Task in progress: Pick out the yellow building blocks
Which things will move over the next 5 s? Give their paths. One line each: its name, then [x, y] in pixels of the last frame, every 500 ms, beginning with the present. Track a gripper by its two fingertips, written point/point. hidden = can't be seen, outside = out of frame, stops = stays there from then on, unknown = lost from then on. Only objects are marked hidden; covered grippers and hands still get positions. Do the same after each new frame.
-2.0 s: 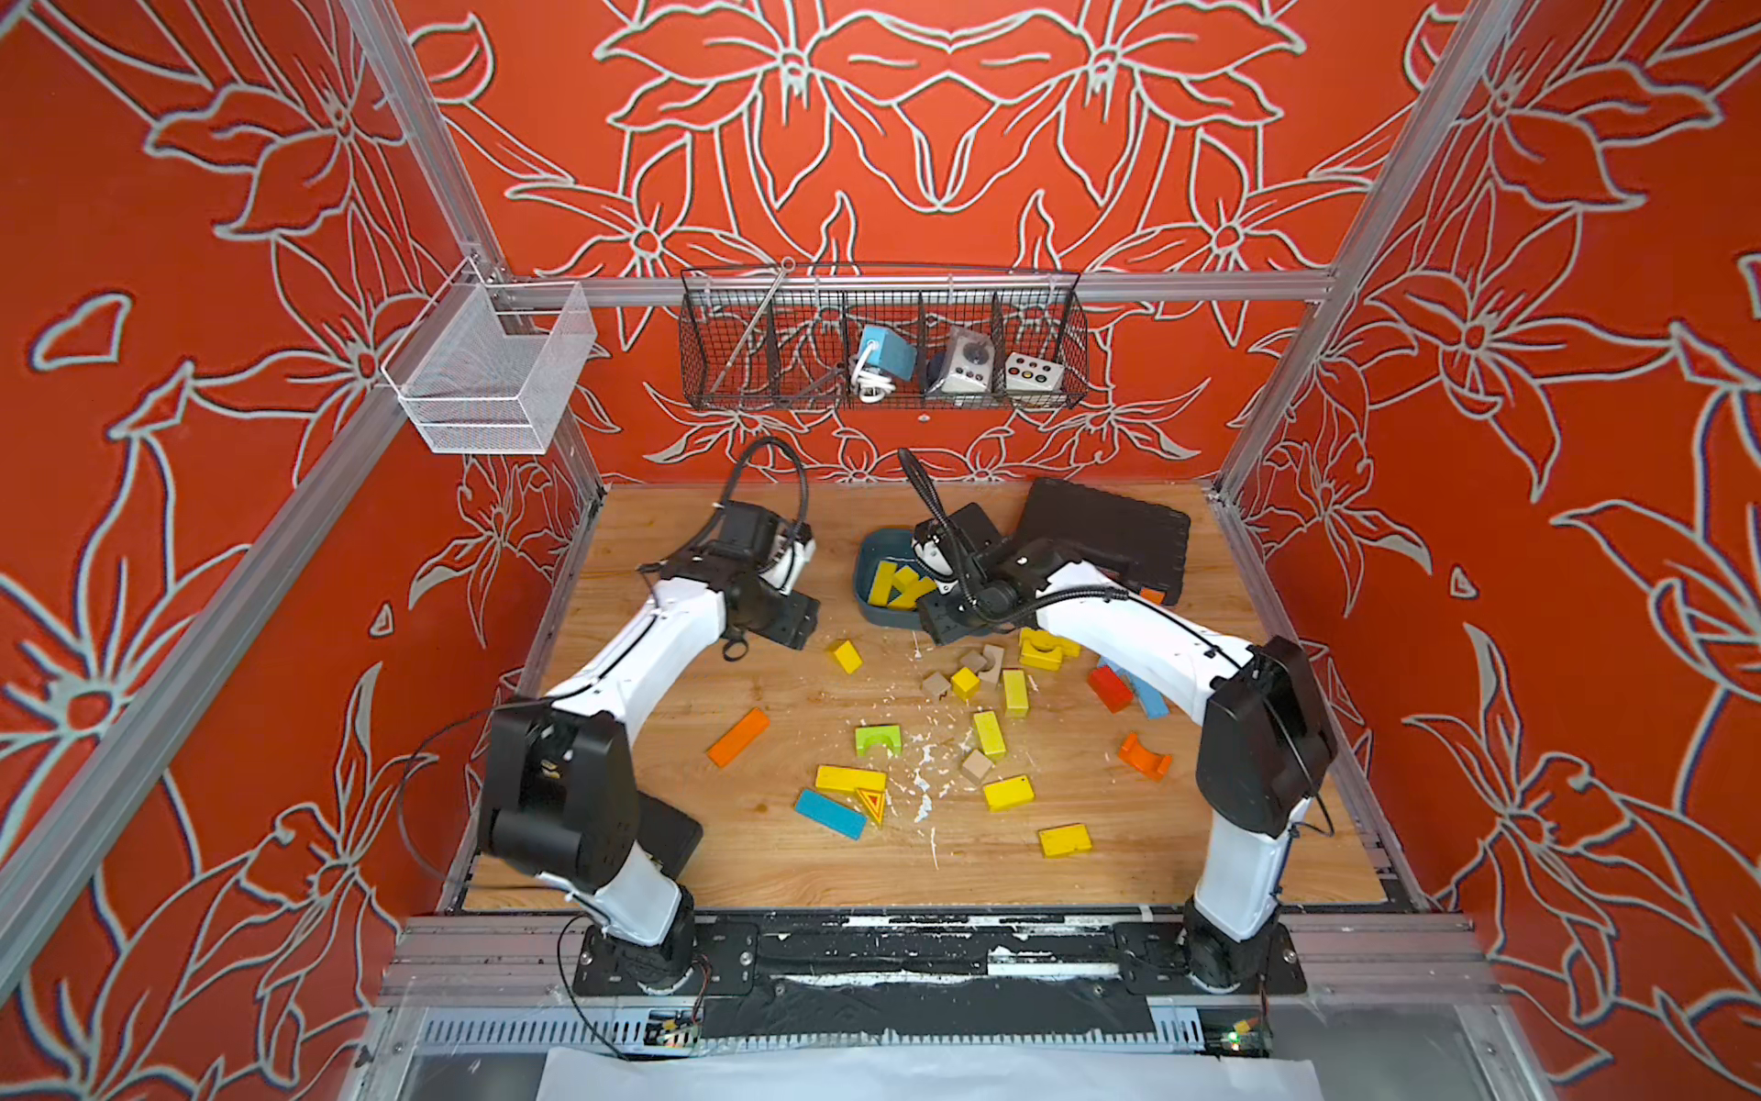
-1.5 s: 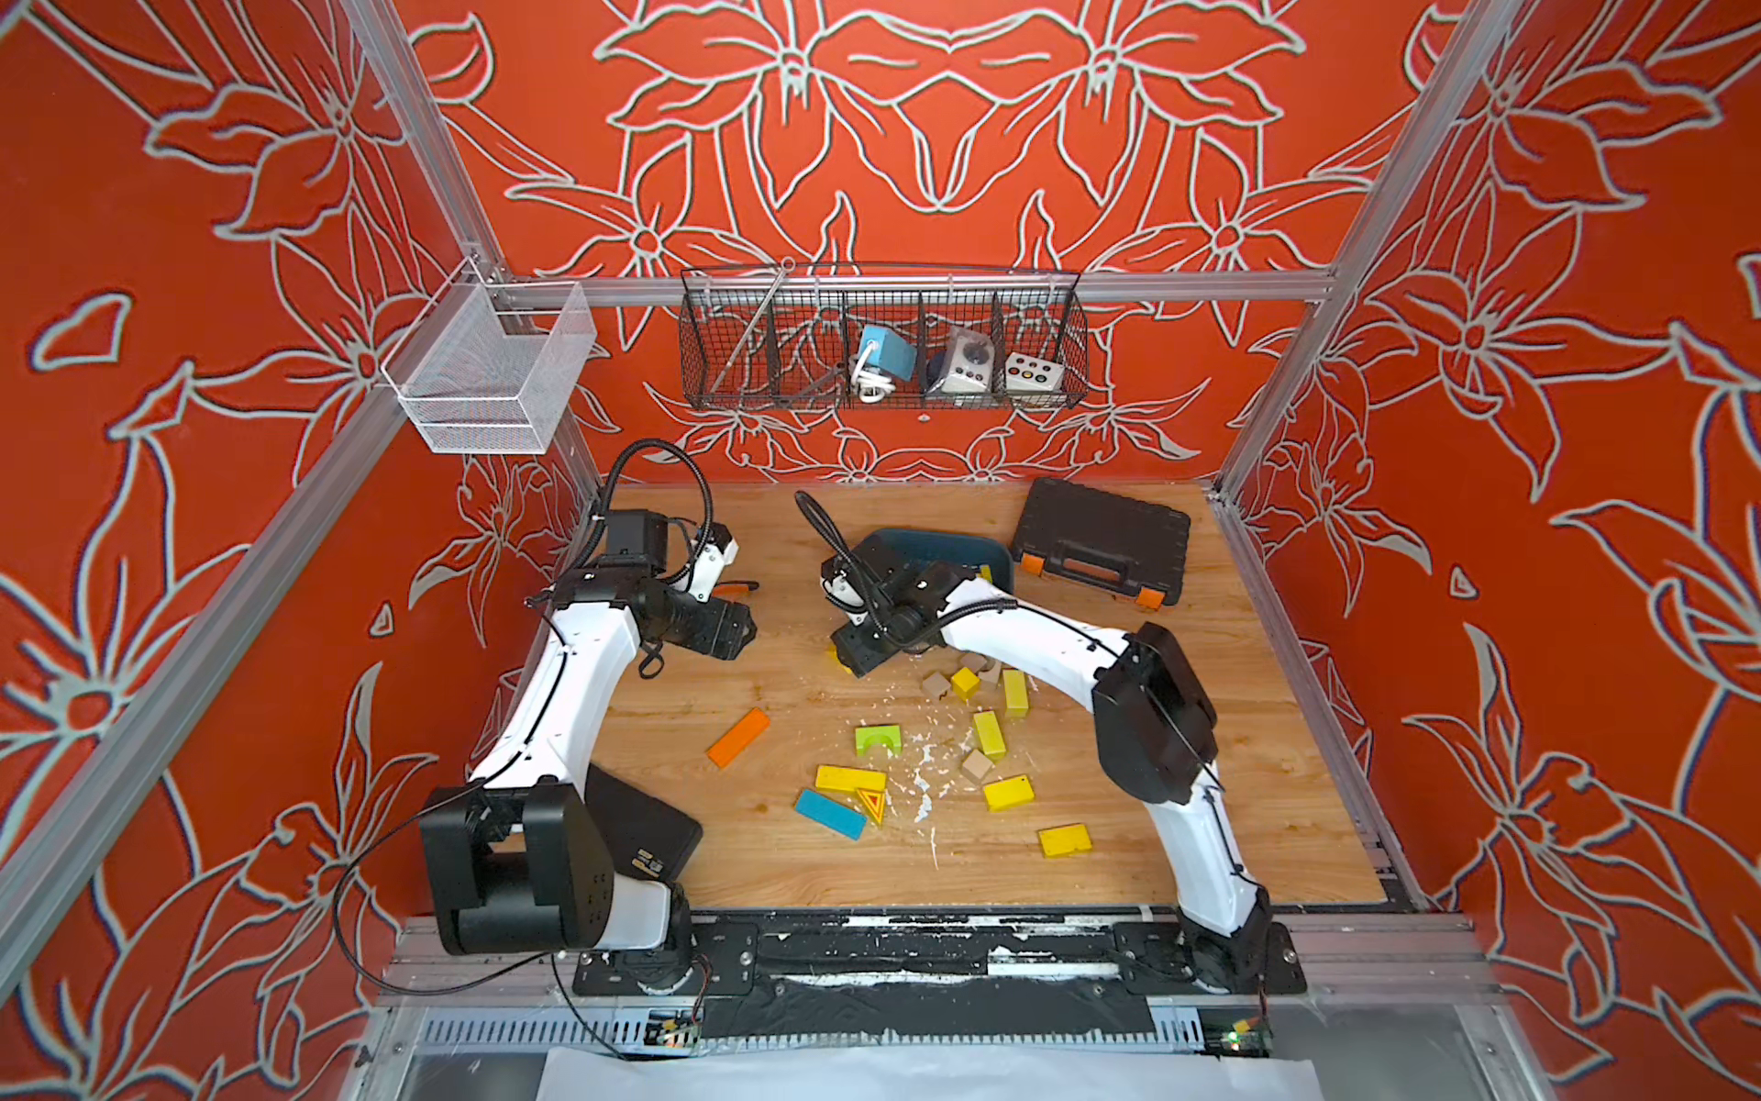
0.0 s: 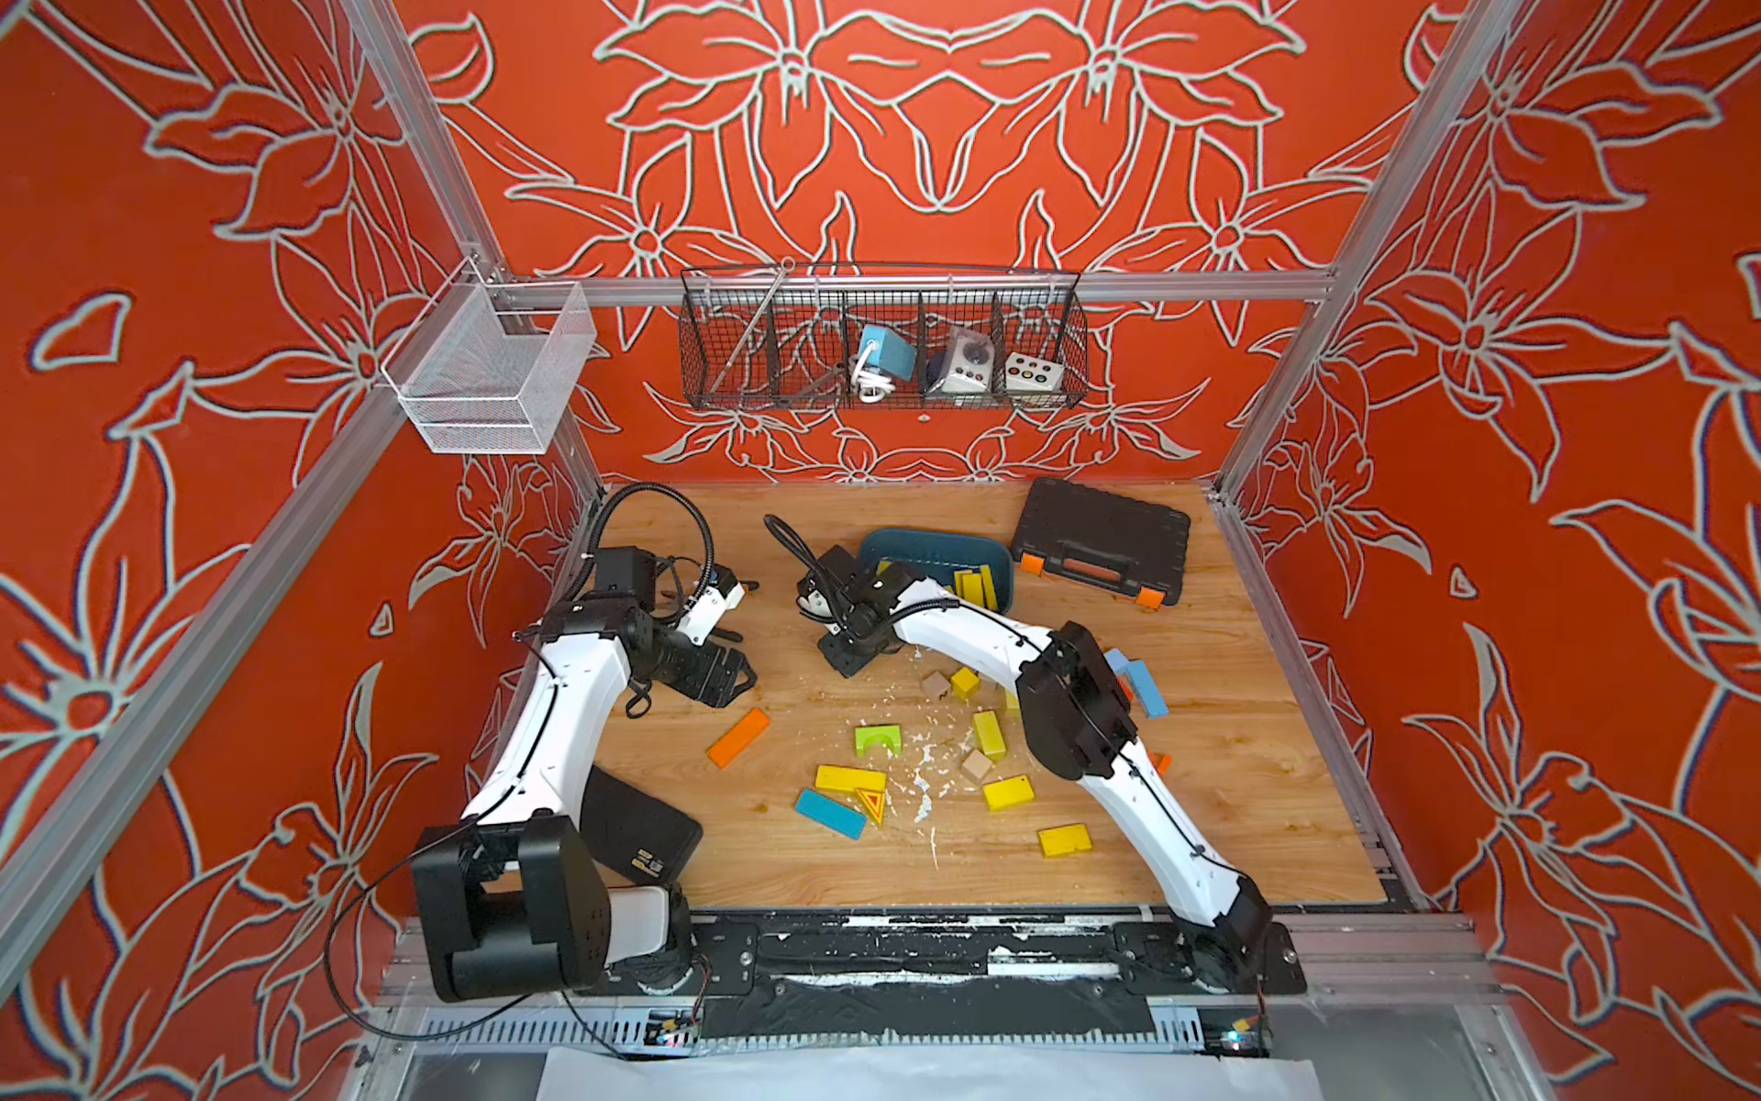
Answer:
long yellow block: [850, 779] [850, 779] [850, 779] [850, 779] [850, 779] [850, 779] [852, 774] [867, 735] [890, 675] hidden [933, 581]
left gripper: [726, 707]/[754, 674] [738, 737]/[768, 706] [760, 778]/[796, 753] [787, 800]/[825, 782] [813, 805]/[848, 787] [828, 800]/[854, 779] [834, 792]/[855, 768] [847, 761]/[868, 735] [863, 712]/[887, 684] [909, 618]/[931, 595] [921, 593]/[943, 571]
right gripper: [823, 647]/[845, 674] [837, 619]/[856, 647] [909, 573]/[926, 597] [950, 557]/[969, 580] [976, 557]/[994, 585] [997, 569]/[1012, 603] [1023, 595]/[1035, 634] [1044, 617]/[1053, 658] [1054, 635]/[1061, 676] [1059, 654]/[1064, 695] [1051, 656]/[1058, 697]

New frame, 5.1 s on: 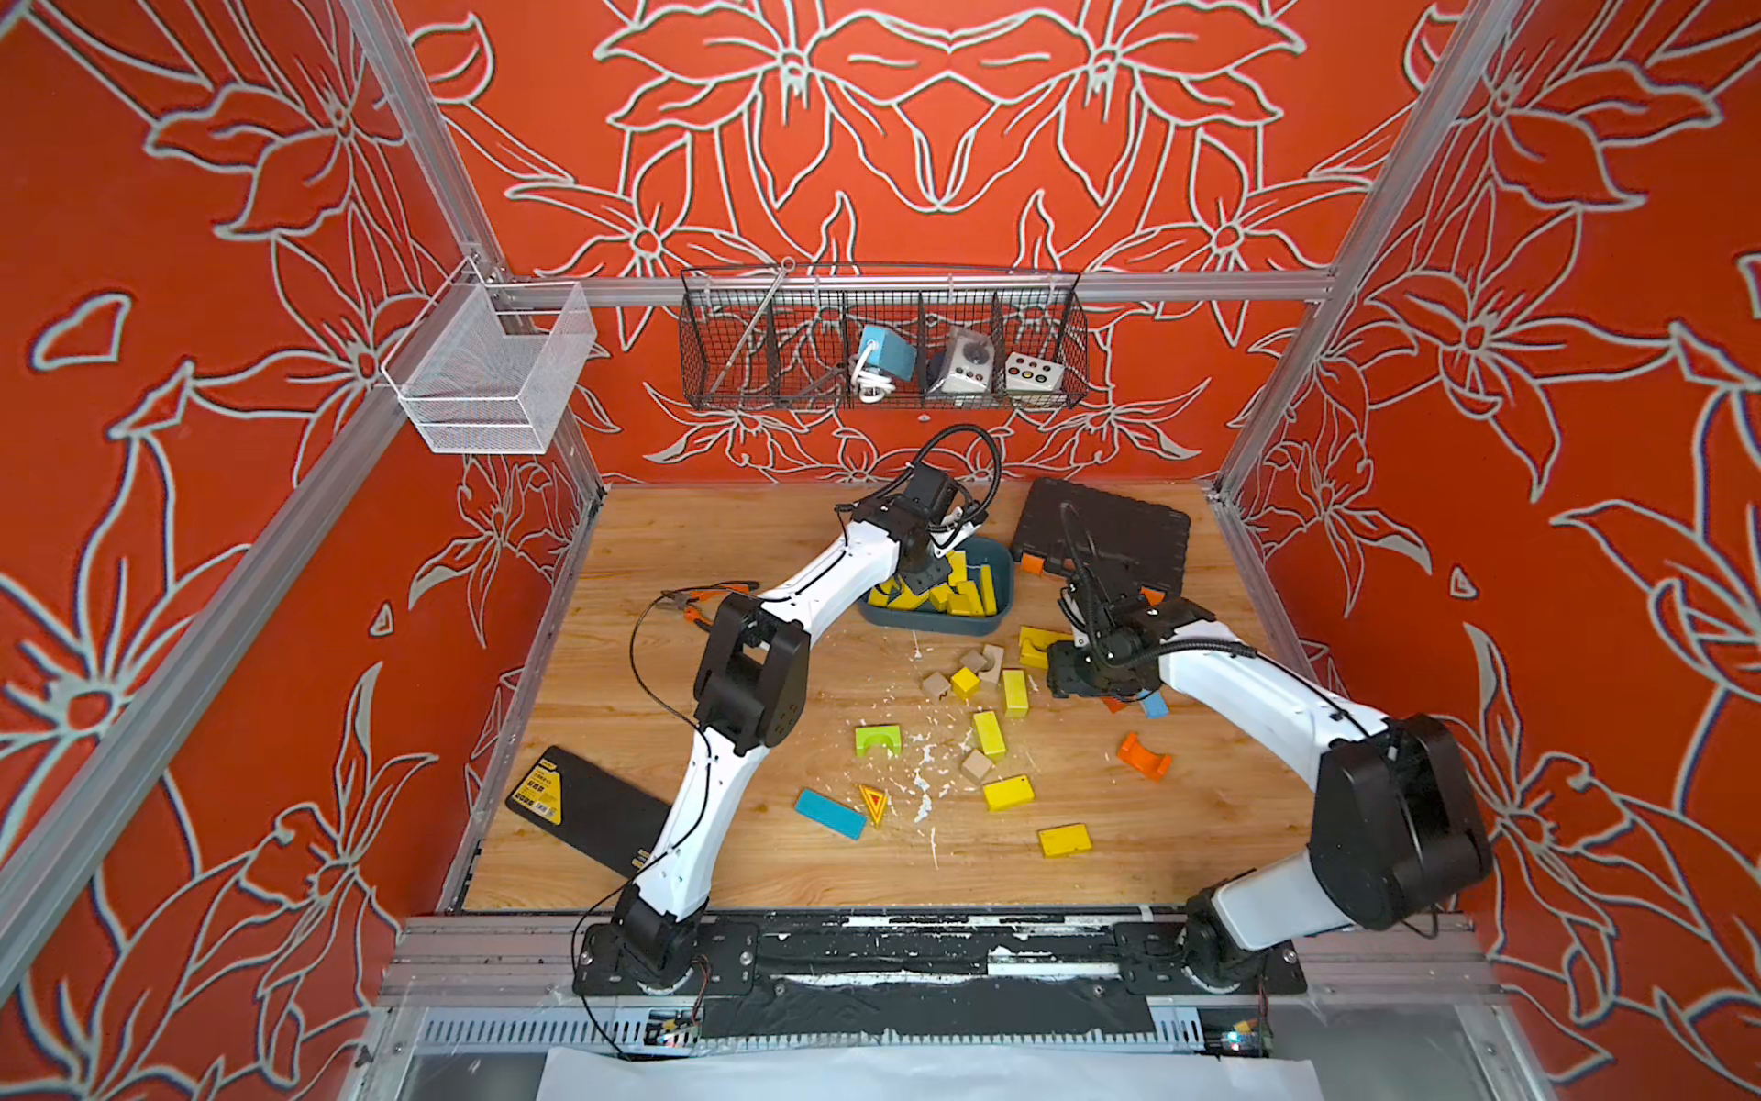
yellow arch block: [1040, 658] [1040, 658] [1040, 658] [1040, 660] [1047, 672] [1052, 684] [1053, 687] hidden hidden hidden [980, 589]
left gripper: [922, 592]/[944, 570] [920, 601]/[949, 577] [916, 603]/[949, 575] [865, 595]/[892, 565] [840, 592]/[865, 560] [833, 613]/[859, 580] [822, 659]/[853, 628] [816, 728]/[854, 703] [819, 791]/[861, 774] [831, 819]/[872, 805] [841, 834]/[885, 820]
right gripper: [1048, 655]/[1057, 696] [1037, 626]/[1042, 666] [1029, 606]/[1032, 641] [1023, 613]/[1028, 647] [1023, 635]/[1031, 666] [1025, 651]/[1038, 681] [1028, 656]/[1042, 684] [1034, 625]/[1046, 654] [1012, 563]/[1024, 592] [971, 552]/[984, 579] [956, 566]/[970, 595]

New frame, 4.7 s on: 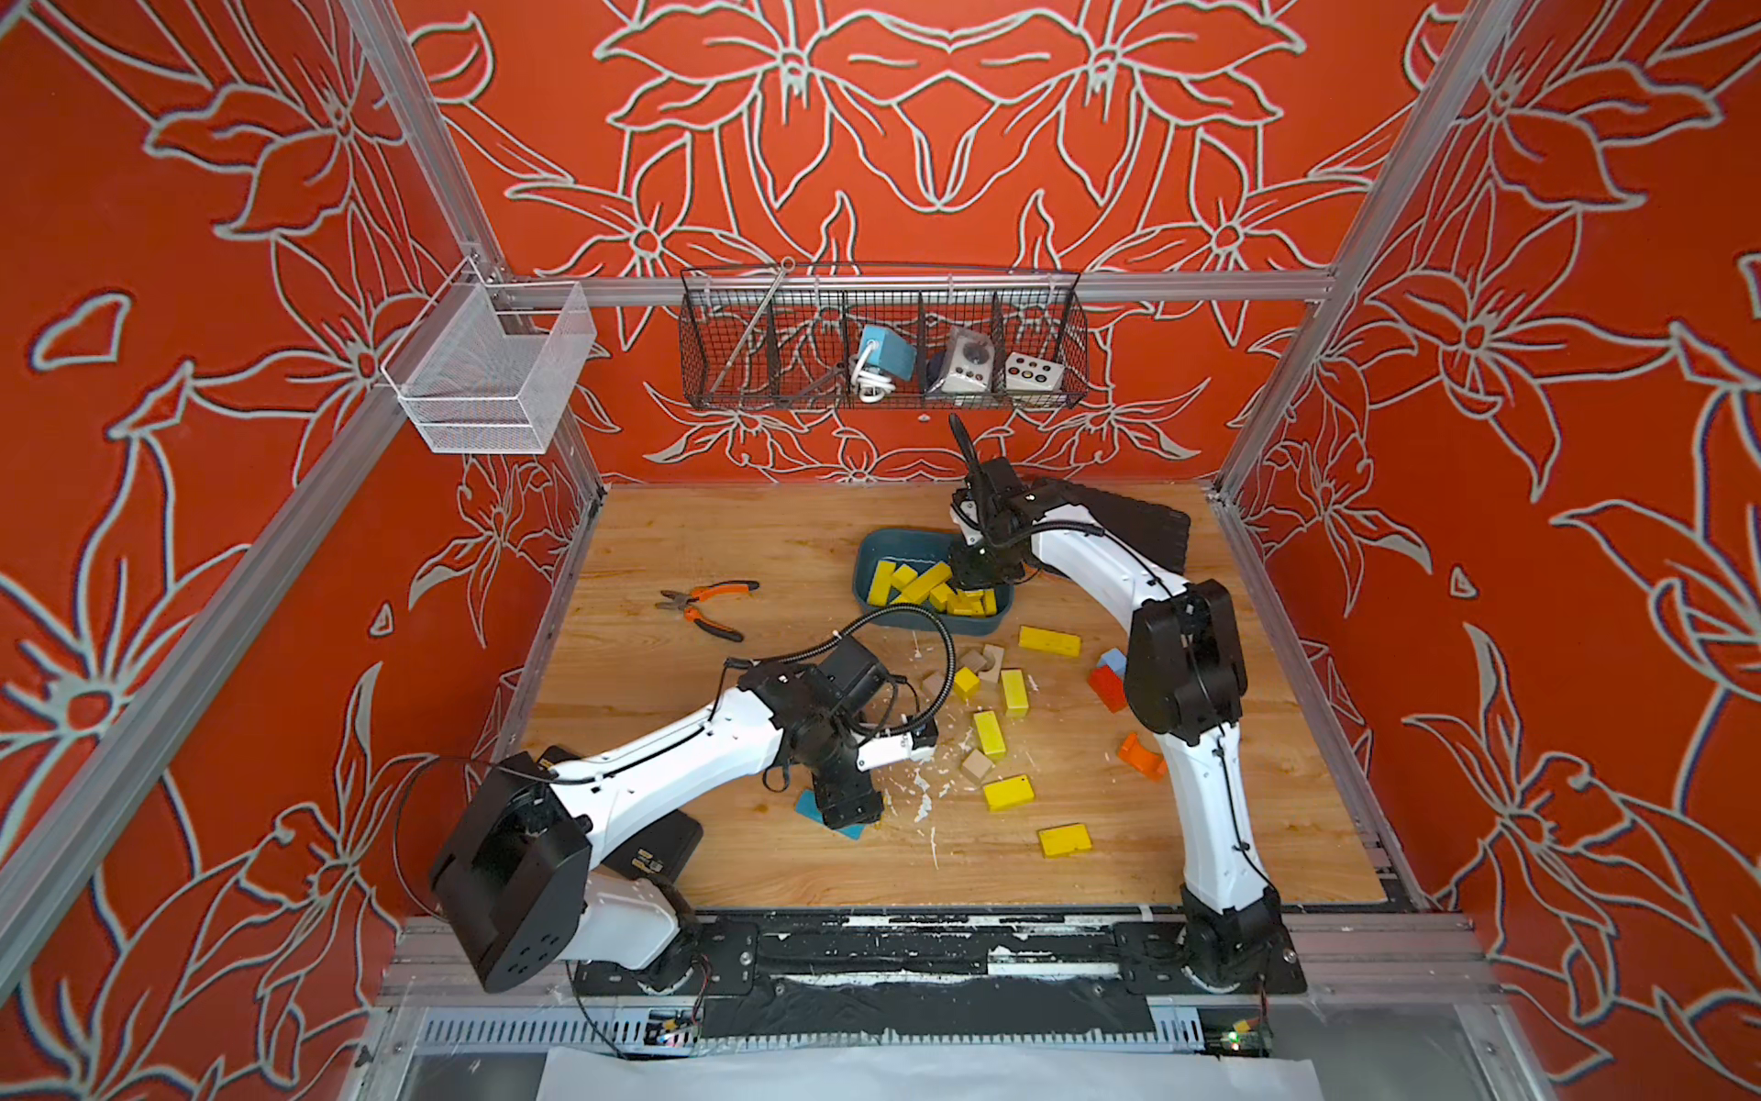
left gripper: [836, 826]/[878, 812] [844, 839]/[891, 825] [850, 845]/[896, 832] [853, 842]/[893, 831] [859, 835]/[892, 824] [869, 821]/[902, 810] [896, 757]/[929, 744] [921, 637]/[950, 620] [918, 587]/[941, 568] stops
right gripper: [955, 562]/[969, 589] [957, 569]/[971, 599] [983, 562]/[995, 595] [1002, 563]/[1016, 599] [1007, 570]/[1020, 606] [1022, 580]/[1033, 617] [1047, 601]/[1057, 640] [1067, 646]/[1072, 687] [1071, 720]/[1077, 761] [1057, 768]/[1063, 809] [1018, 768]/[1028, 809]

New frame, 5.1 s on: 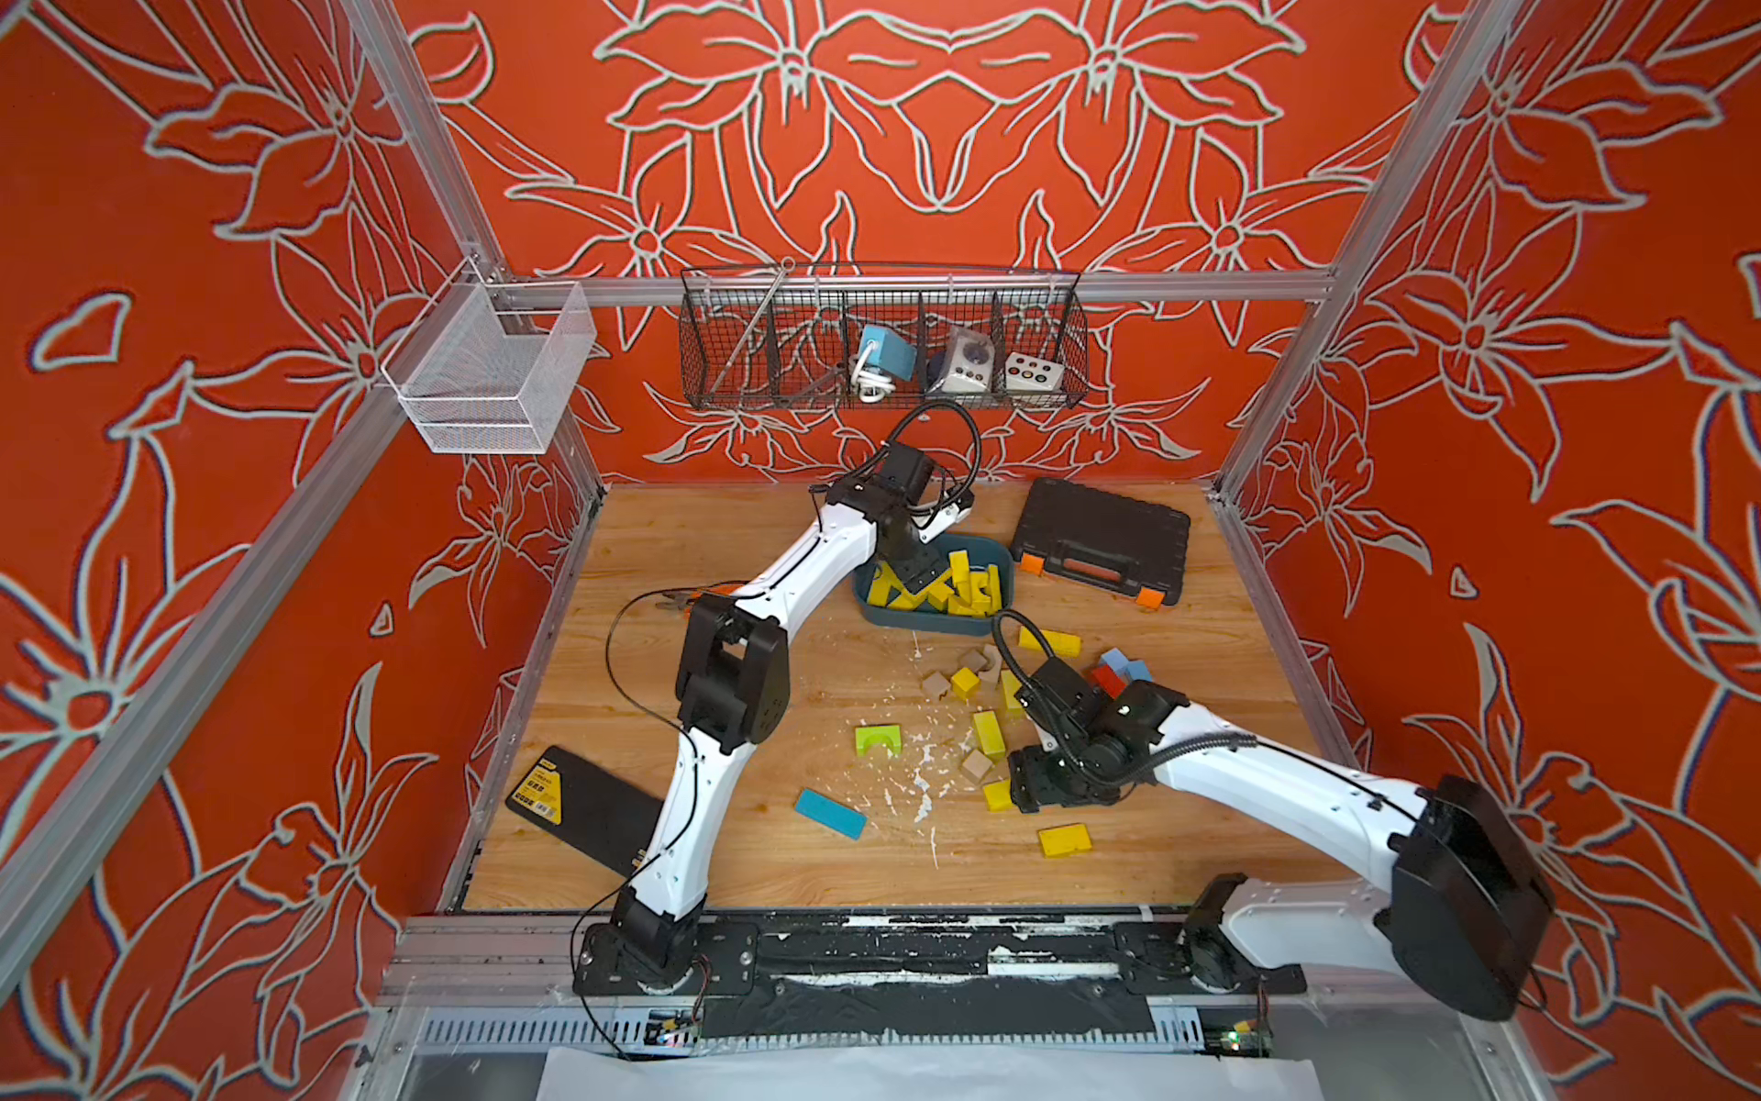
yellow rectangular block: [1007, 793] [1007, 793] hidden hidden hidden hidden hidden hidden hidden [944, 589] [944, 589]
left gripper: [914, 592]/[947, 567] [885, 591]/[918, 564] [866, 609]/[900, 579] [857, 618]/[890, 586] [840, 642]/[875, 614] [814, 703]/[851, 674] [799, 744]/[841, 714] [807, 777]/[853, 750] [851, 810]/[902, 789] [941, 841]/[995, 827] [1023, 868]/[1076, 857]
right gripper: [1010, 768]/[1021, 809] [976, 768]/[991, 808] [972, 772]/[988, 808] [977, 779]/[992, 811] [986, 782]/[1000, 814] [969, 659]/[983, 692] [941, 587]/[957, 615] [923, 571]/[941, 600] [995, 544]/[1008, 580] [1106, 547]/[1112, 588] [1147, 604]/[1154, 648]

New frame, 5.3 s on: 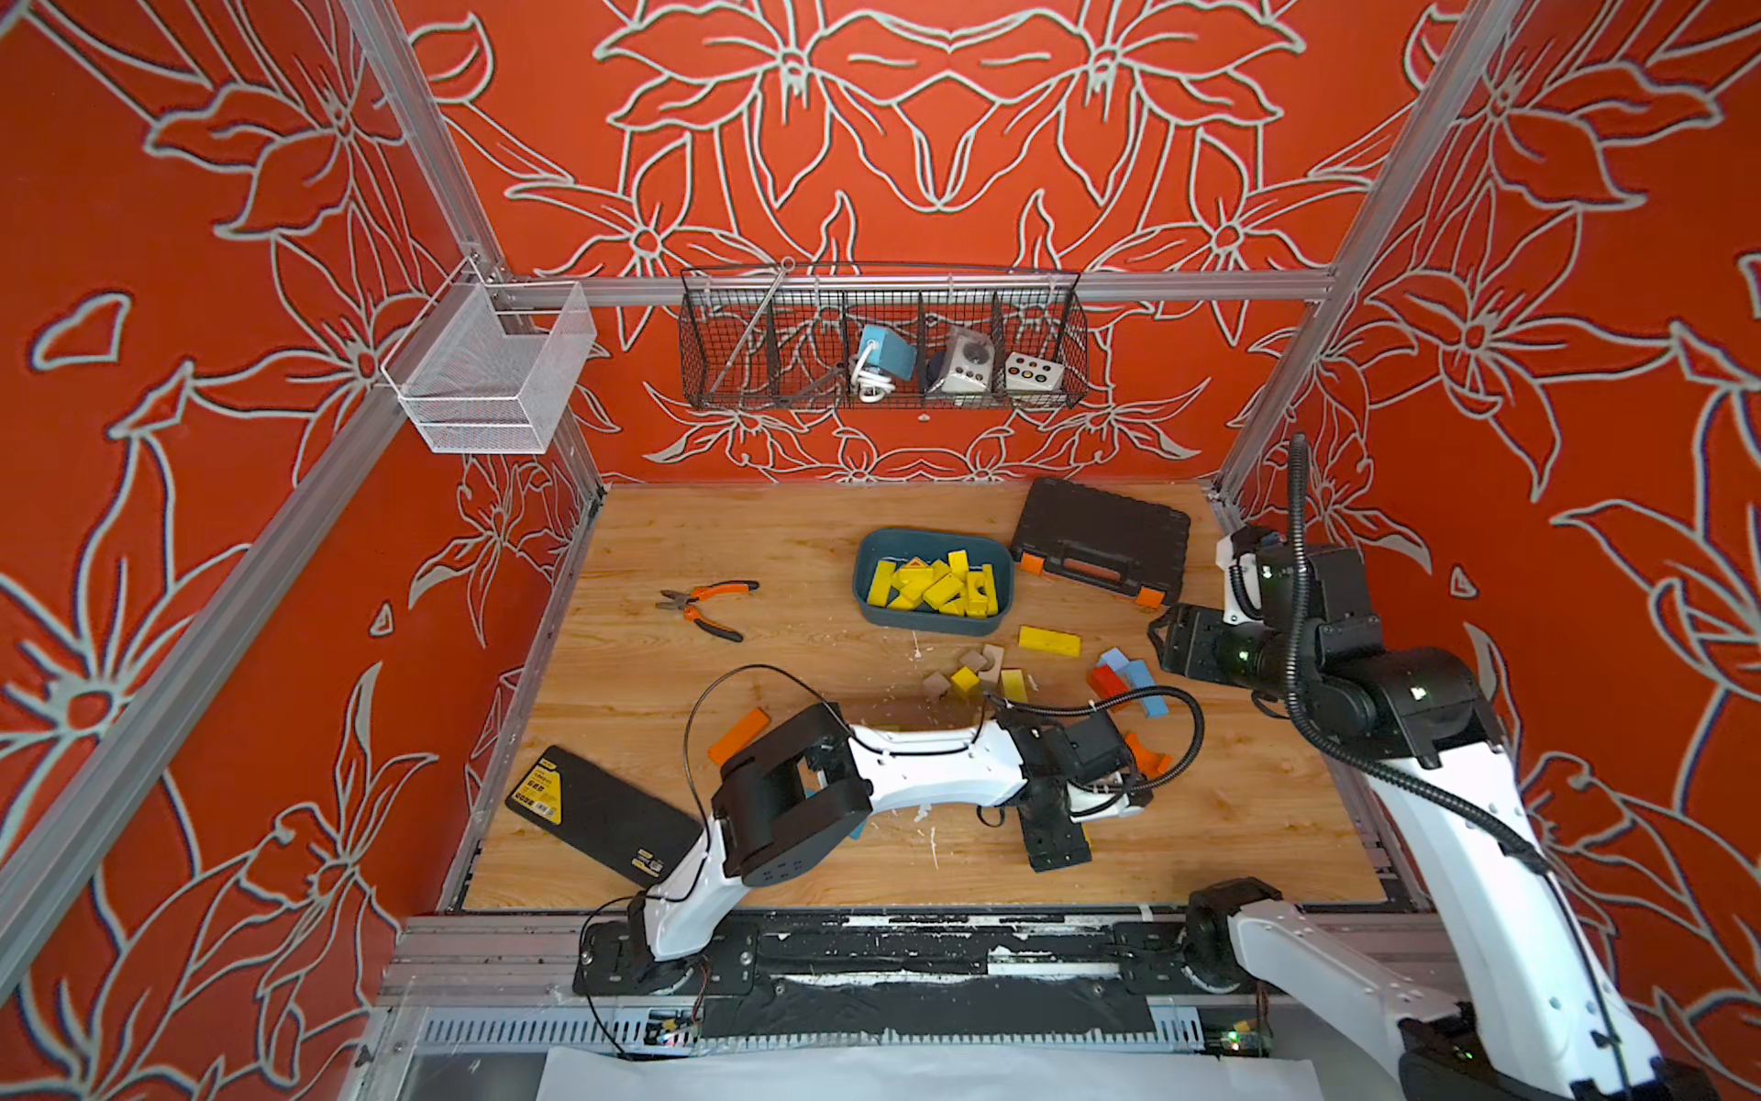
left gripper: [1037, 870]/[1090, 859] [1040, 862]/[1087, 851] [1042, 855]/[1082, 846] [1038, 809]/[1077, 799] [984, 655]/[1015, 638] [930, 597]/[957, 578] [905, 597]/[933, 578] [885, 600]/[916, 575] [879, 584]/[910, 556] [871, 589]/[902, 559] [863, 612]/[895, 582]
right gripper: [1156, 628]/[1164, 672] [1158, 636]/[1164, 680] [1161, 636]/[1166, 680] [1166, 631]/[1171, 675] [1147, 632]/[1153, 675] [1114, 628]/[1120, 669] [1068, 611]/[1073, 650] [1039, 597]/[1044, 632] [1028, 594]/[1034, 630] [1024, 614]/[1032, 647] [1024, 634]/[1037, 667]

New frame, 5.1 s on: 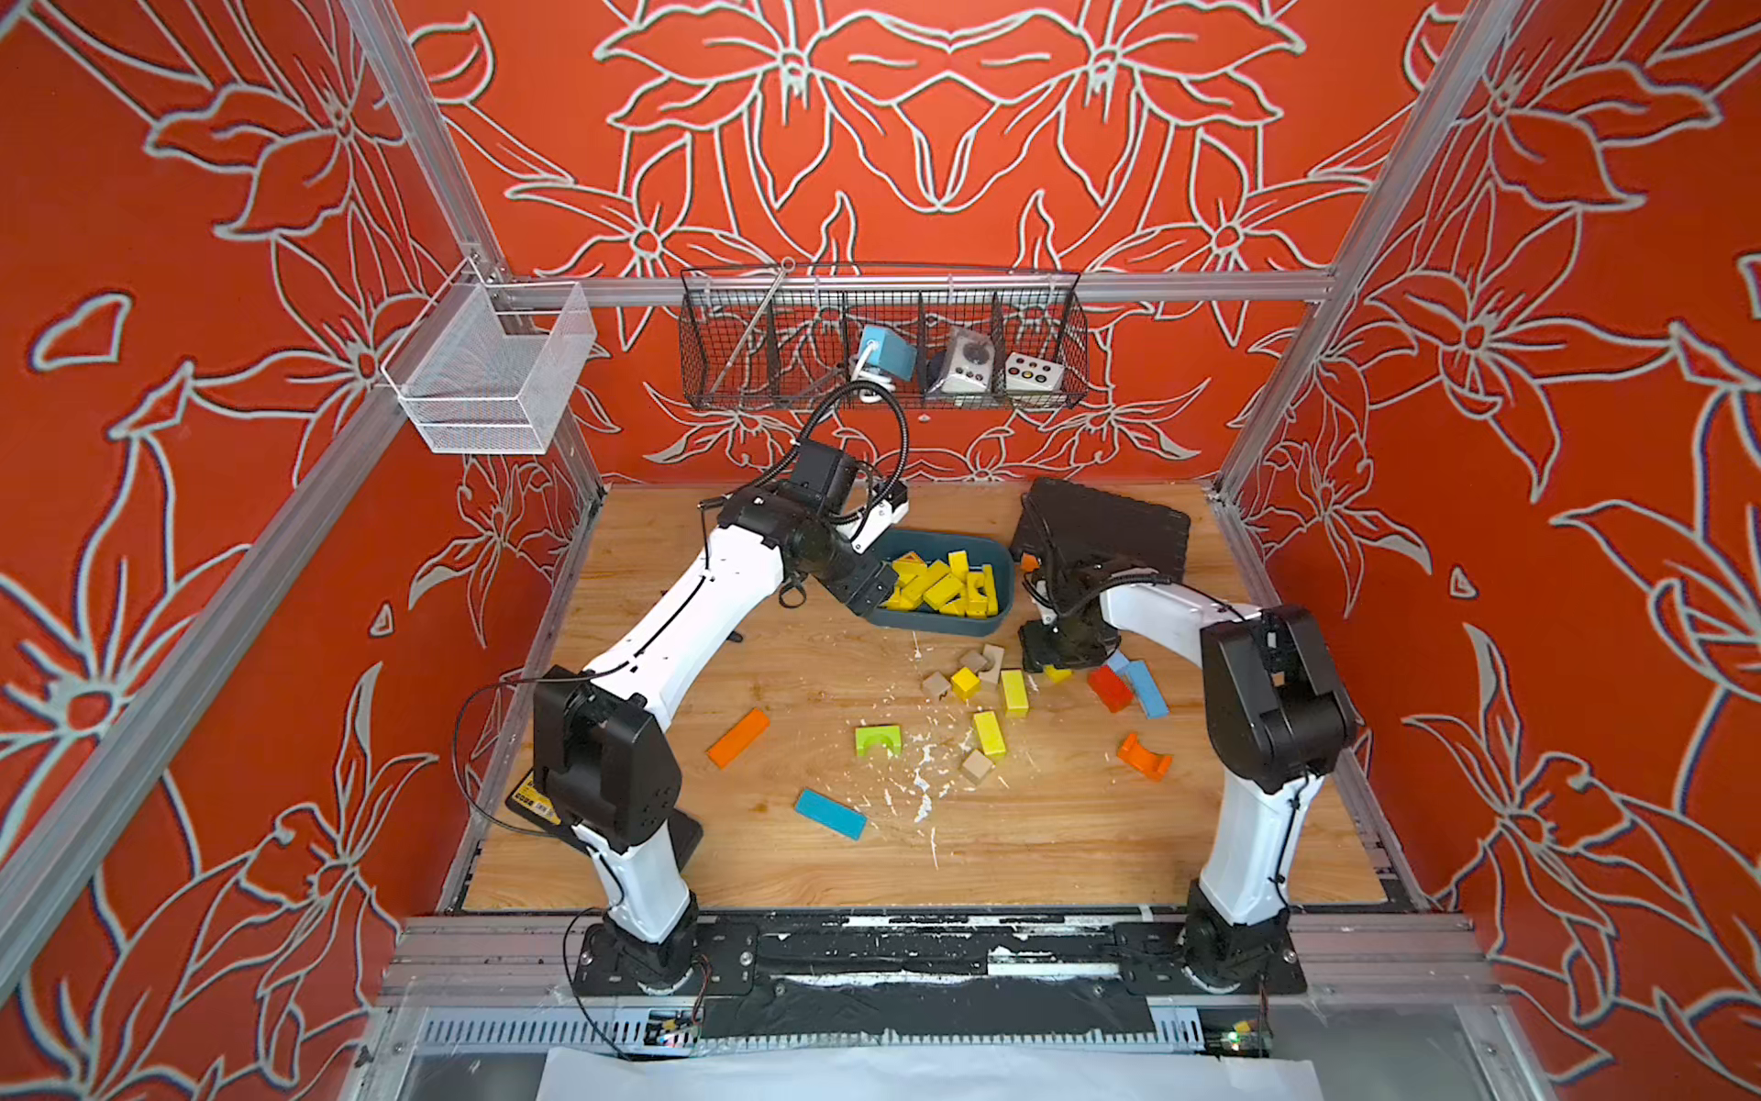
long yellow block: [1051, 661] [1052, 662] [1055, 658] [1035, 590] [993, 553] [969, 573] [969, 573] [969, 573] [969, 573] hidden hidden
left gripper: [861, 617]/[894, 586] [857, 635]/[890, 608] [852, 656]/[885, 632] [852, 672]/[885, 647] [855, 689]/[889, 664] [869, 722]/[906, 699] [905, 733]/[944, 710] [942, 720]/[977, 695] [959, 712]/[992, 686] stops
right gripper: [1024, 639]/[1037, 672] [1030, 641]/[1041, 673] [1037, 639]/[1047, 670] [1024, 584]/[1033, 614] [989, 552]/[1001, 581] [965, 566]/[979, 597] [1002, 563]/[1014, 599] [1077, 594]/[1085, 632] [1116, 645]/[1124, 686] [1123, 668]/[1131, 710] [1120, 672]/[1128, 713]

